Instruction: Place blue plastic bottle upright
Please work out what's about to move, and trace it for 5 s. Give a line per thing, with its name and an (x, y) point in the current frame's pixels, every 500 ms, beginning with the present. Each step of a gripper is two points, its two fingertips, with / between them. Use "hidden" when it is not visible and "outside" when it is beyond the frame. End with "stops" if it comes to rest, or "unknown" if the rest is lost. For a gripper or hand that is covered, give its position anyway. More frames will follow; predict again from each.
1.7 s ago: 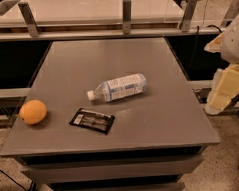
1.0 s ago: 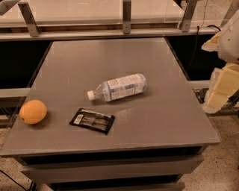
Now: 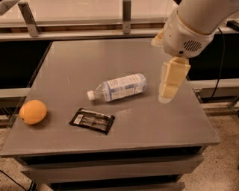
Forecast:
clear plastic bottle with blue and white label: (119, 88) (119, 88) (119, 88) (119, 88) (119, 88) (119, 88) (119, 88) (119, 88) (118, 87) (114, 78) (111, 70)
robot gripper: (164, 101)/(152, 44) (144, 100)/(132, 48) (130, 98)/(117, 48) (119, 100)/(105, 57) (117, 103)/(101, 63) (120, 104)/(104, 66) (119, 105)/(104, 71) (117, 105)/(103, 76) (114, 101)/(105, 82) (108, 91)/(101, 71) (102, 80)/(96, 60)

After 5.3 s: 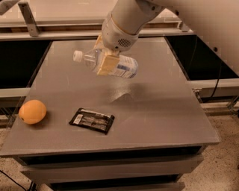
clear plastic bottle with blue and white label: (108, 64) (103, 60) (102, 58) (101, 57) (100, 57) (99, 60) (98, 61) (94, 63) (91, 64) (91, 65) (90, 67)
robot gripper: (98, 73)/(94, 53) (91, 68)/(89, 47) (90, 64)/(90, 44) (90, 61)/(92, 43) (89, 61)/(93, 43) (89, 63)/(94, 44) (88, 65)/(94, 46) (84, 67)/(90, 47) (81, 68)/(87, 48) (80, 69)/(87, 50) (80, 70)/(86, 51)

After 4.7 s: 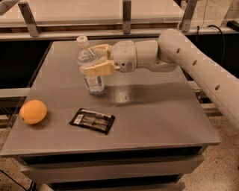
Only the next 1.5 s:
robot gripper: (80, 70)/(87, 50) (80, 70)/(86, 51) (84, 75)/(88, 49) (89, 82)/(91, 45)

